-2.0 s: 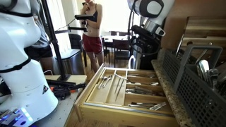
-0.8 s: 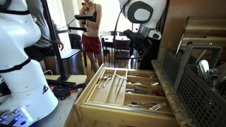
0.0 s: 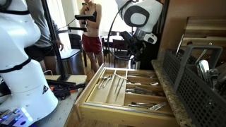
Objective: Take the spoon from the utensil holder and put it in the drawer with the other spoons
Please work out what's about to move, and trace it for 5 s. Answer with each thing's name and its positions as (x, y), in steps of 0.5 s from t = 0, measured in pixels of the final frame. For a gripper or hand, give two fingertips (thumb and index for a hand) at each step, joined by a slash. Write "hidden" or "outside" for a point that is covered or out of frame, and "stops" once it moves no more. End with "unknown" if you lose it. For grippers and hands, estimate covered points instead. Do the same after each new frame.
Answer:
gripper: (129, 64)/(135, 65) (128, 66)/(132, 68) (127, 68)/(132, 70) (129, 69)/(133, 70) (129, 71)/(133, 72) (129, 71)/(133, 71) (129, 70)/(133, 71) (129, 71)/(133, 71) (127, 71)/(131, 72) (124, 72)/(128, 72) (122, 73)/(126, 73)
hand on the left: outside outside outside outside outside outside (36, 20)/(40, 25) (36, 21)/(39, 25) (38, 20)/(42, 24) (40, 18)/(45, 23) (42, 17)/(47, 22)
hand on the right: (63, 47)/(61, 51) (63, 47)/(61, 51) (64, 46)/(62, 50) (64, 46)/(63, 50) (67, 47)/(66, 51) (68, 48)/(66, 51) (68, 48)/(66, 52) stops

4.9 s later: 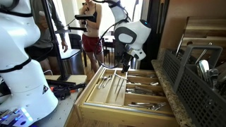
gripper: (122, 73)/(126, 72) (121, 74)/(125, 73) (120, 75)/(124, 74) (120, 75)/(124, 75) (119, 75)/(123, 75) (118, 76)/(122, 76) (118, 77)/(121, 77) stops
hand on the left: (42, 17)/(47, 22) (42, 19)/(47, 23) (43, 20)/(48, 24) (43, 21)/(48, 25) (42, 22)/(48, 25) stops

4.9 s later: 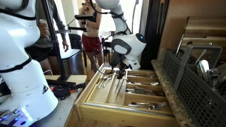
large silver spoon: (125, 79) (125, 79) (125, 79) (126, 79) (128, 77) (129, 77) (130, 76) (131, 76) (133, 75) (135, 75) (137, 75)
gripper: (117, 79)/(121, 78) (117, 78)/(120, 78) (116, 78)/(119, 78) (116, 78)/(119, 77) (117, 77)/(119, 77) (117, 77)/(119, 77) (117, 77)/(119, 76) (118, 76)/(119, 75) (119, 75)/(121, 75) (121, 76)/(122, 75) (123, 76)/(124, 76)
hand on the left: (42, 23)/(47, 25) (42, 23)/(47, 25) (42, 23)/(47, 25) (41, 23)/(47, 25) (41, 22)/(47, 24) (41, 21)/(46, 23) (39, 17)/(45, 20) (39, 15)/(44, 19) (40, 15)/(45, 19) (41, 14)/(46, 20) (42, 13)/(47, 19)

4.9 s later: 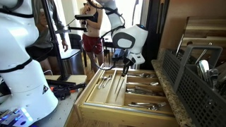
gripper: (122, 76)/(124, 76) (125, 75)/(127, 75) (125, 75)/(127, 75) (125, 75)/(127, 75) (125, 75)/(127, 75) (125, 75)/(127, 75) (125, 74)/(127, 74) (124, 74)/(126, 73) (124, 73)/(126, 72) stops
hand on the left: (42, 13)/(47, 19) (44, 14)/(48, 20) (46, 15)/(50, 20) (48, 15)/(51, 20) (50, 15)/(54, 19) (52, 15)/(55, 20) (53, 15)/(56, 19) (53, 15)/(56, 19) (53, 14)/(56, 18) stops

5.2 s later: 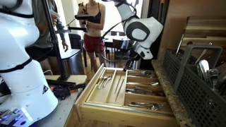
large silver spoon: (137, 71) (136, 71) (136, 70) (136, 70) (138, 71) (139, 72) (139, 72) (140, 72) (140, 75) (139, 80) (139, 81)
hand on the left: (54, 14)/(58, 17) (54, 14)/(58, 17) (54, 14)/(59, 17) (55, 15)/(59, 18) (56, 16)/(60, 19) (57, 16)/(61, 19) (57, 16)/(62, 20) (58, 16)/(62, 20) (58, 16)/(63, 20) (58, 15)/(62, 18) (55, 15)/(59, 18)

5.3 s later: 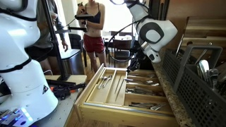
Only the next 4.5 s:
gripper: (127, 72)/(129, 69) (127, 74)/(128, 69) (127, 75)/(128, 68) (127, 75)/(128, 68) (127, 76)/(128, 68) (126, 76)/(128, 68) (125, 75)/(126, 68) (123, 73)/(124, 66) (121, 73)/(123, 65) (120, 73)/(123, 66)
hand on the left: (53, 15)/(56, 19) (51, 16)/(54, 20) (47, 16)/(50, 21) (43, 17)/(48, 22) (41, 17)/(46, 21) (41, 17)/(47, 21) (42, 18)/(47, 22) stops

